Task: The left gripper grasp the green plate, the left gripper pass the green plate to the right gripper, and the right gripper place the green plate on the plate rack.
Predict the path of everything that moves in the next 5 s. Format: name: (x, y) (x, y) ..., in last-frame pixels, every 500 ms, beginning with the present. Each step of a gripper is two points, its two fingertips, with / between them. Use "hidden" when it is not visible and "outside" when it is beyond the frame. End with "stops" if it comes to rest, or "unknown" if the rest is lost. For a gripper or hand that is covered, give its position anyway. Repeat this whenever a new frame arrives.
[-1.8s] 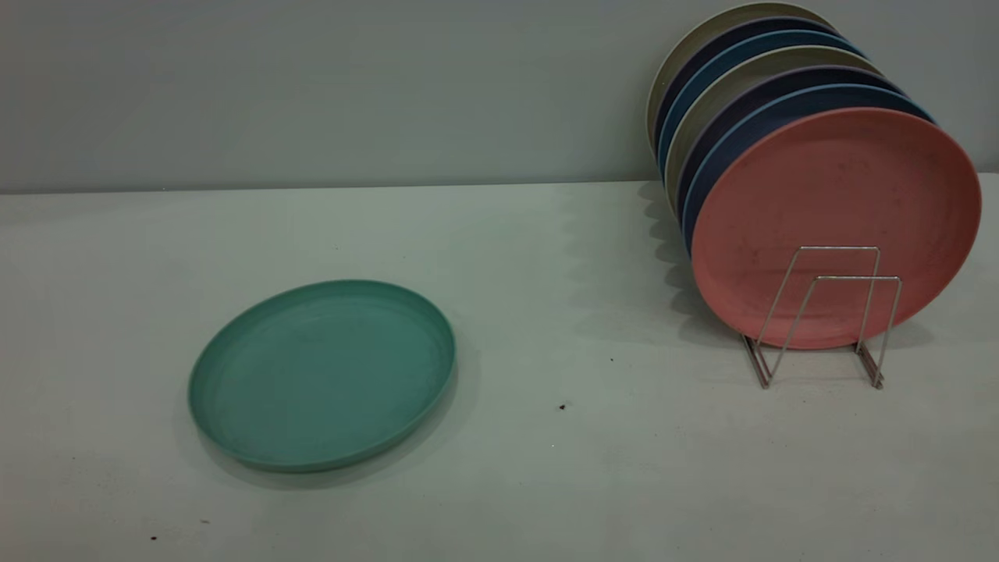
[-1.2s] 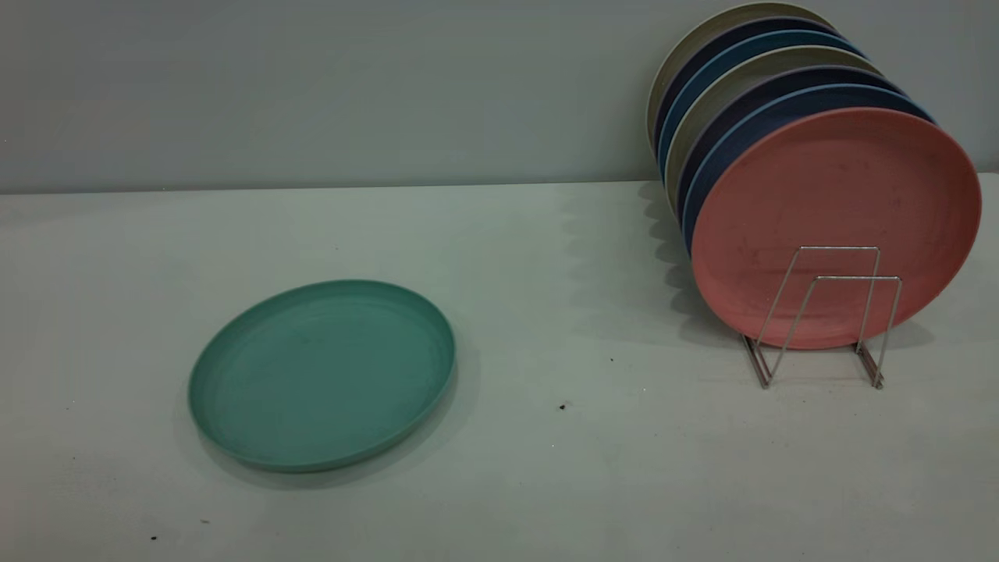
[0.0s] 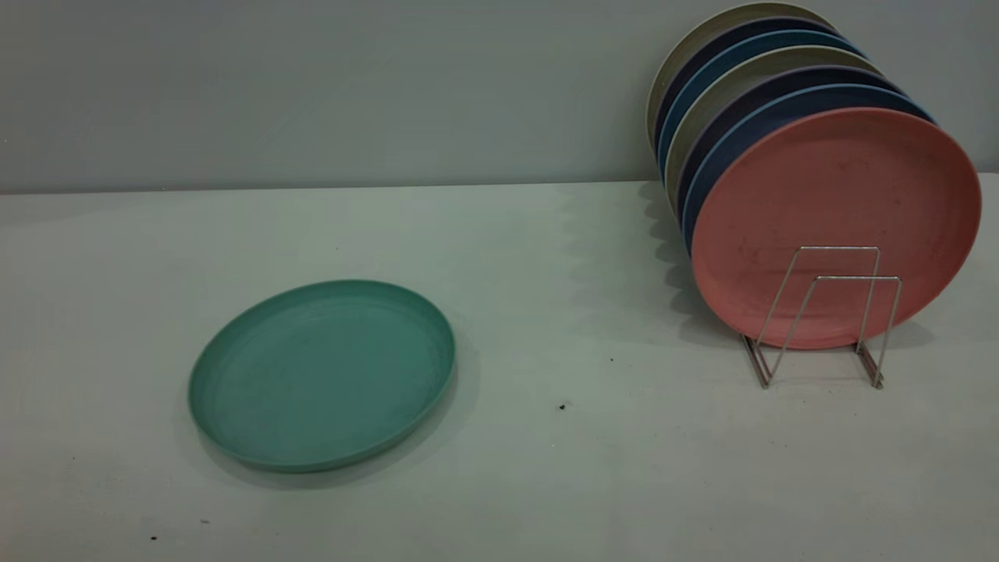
green plate: (322, 375) (322, 375) (322, 375) (322, 375) (322, 375) (325, 367) (362, 330) (437, 277) (485, 258) (534, 239) (630, 192)
robot's left gripper: outside outside outside (70, 327)/(138, 314) (179, 402)/(235, 389) (225, 391)/(233, 389) (248, 291)/(250, 291) (324, 264)/(325, 263) (388, 270)/(389, 269) (379, 228)/(415, 210) outside
robot's right gripper: outside outside (866, 78)/(927, 81) (591, 237)/(646, 243) (582, 254)/(637, 261) (581, 246)/(638, 257) (615, 192)/(661, 226) (581, 216)/(619, 258) (585, 222)/(615, 253) (626, 225)/(631, 229) (704, 138)/(709, 138)

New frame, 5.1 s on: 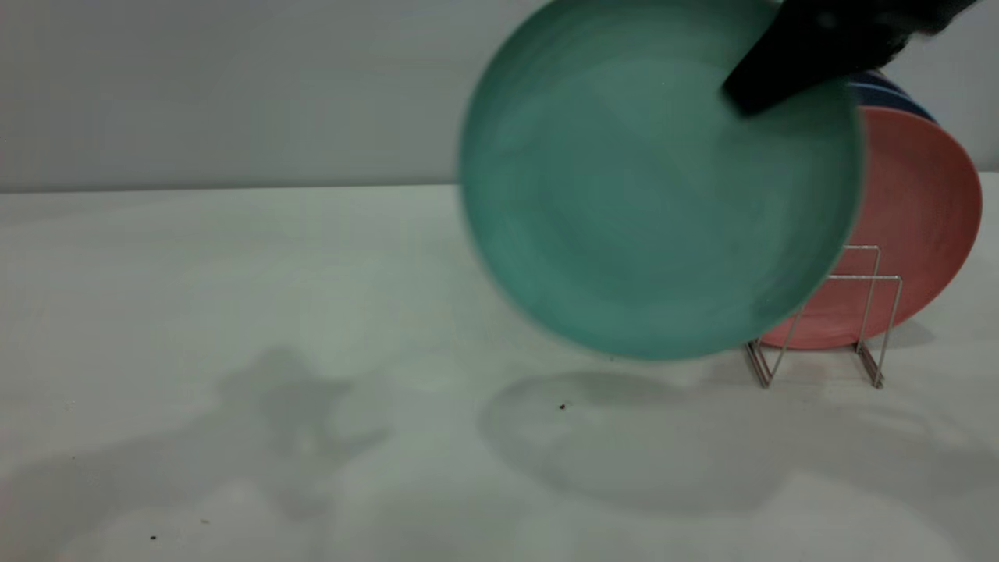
green plate: (662, 170) (842, 103) (879, 140) (864, 148) (857, 244) (856, 253) stops
robot's right gripper: (737, 96)/(742, 92) (907, 7)/outside (934, 54)/(935, 45) (917, 60)/(920, 47) (889, 83)/(896, 46) outside outside outside outside outside outside

